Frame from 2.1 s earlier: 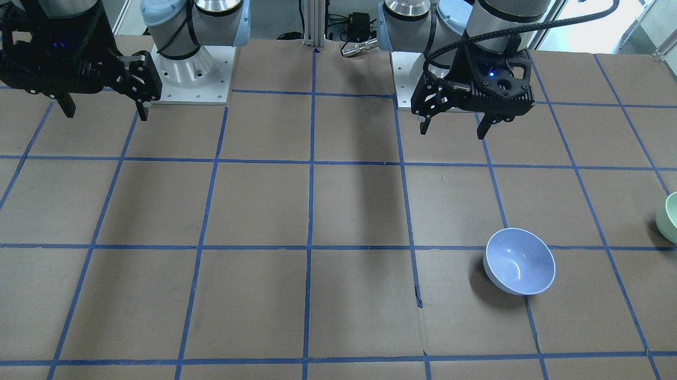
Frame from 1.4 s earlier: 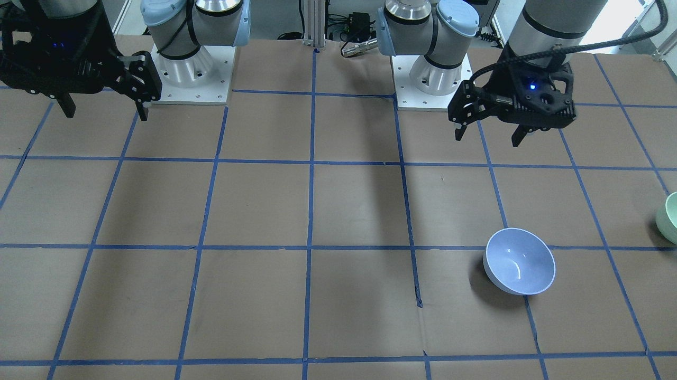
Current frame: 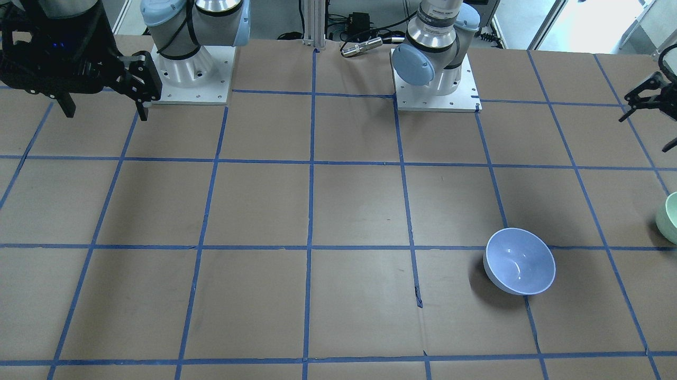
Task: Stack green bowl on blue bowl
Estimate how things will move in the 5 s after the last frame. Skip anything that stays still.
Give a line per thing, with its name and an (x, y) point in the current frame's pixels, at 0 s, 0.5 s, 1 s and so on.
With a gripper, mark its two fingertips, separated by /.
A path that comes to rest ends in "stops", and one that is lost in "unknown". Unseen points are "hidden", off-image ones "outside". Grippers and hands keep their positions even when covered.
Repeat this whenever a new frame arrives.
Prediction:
robot's left gripper: (661, 149)/(622, 122) outside/(664, 136) outside outside outside outside/(671, 178) (675, 205)/(661, 178) (676, 204)/(664, 181) (671, 194)/(669, 191) stops

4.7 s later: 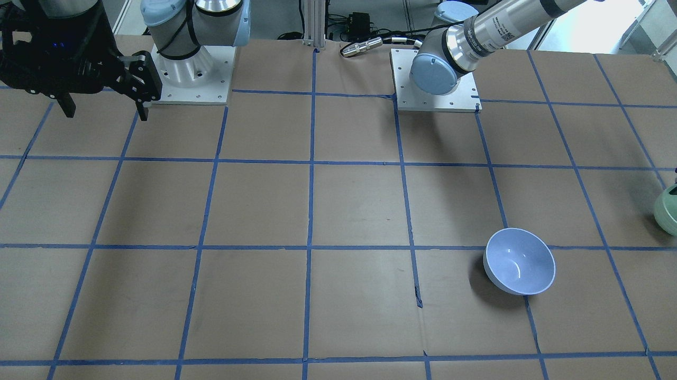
green bowl: (669, 210) hidden hidden hidden (642, 266) (597, 261) (544, 256) (534, 256) (528, 258) stops
robot's left gripper: (671, 194)/(671, 192) (673, 194)/(673, 192) outside outside (642, 234)/(641, 232) (558, 235)/(558, 232) (528, 228)/(528, 225) (535, 234)/(529, 211) (546, 226)/(531, 189) (519, 192)/(489, 155) (486, 164)/(446, 135)

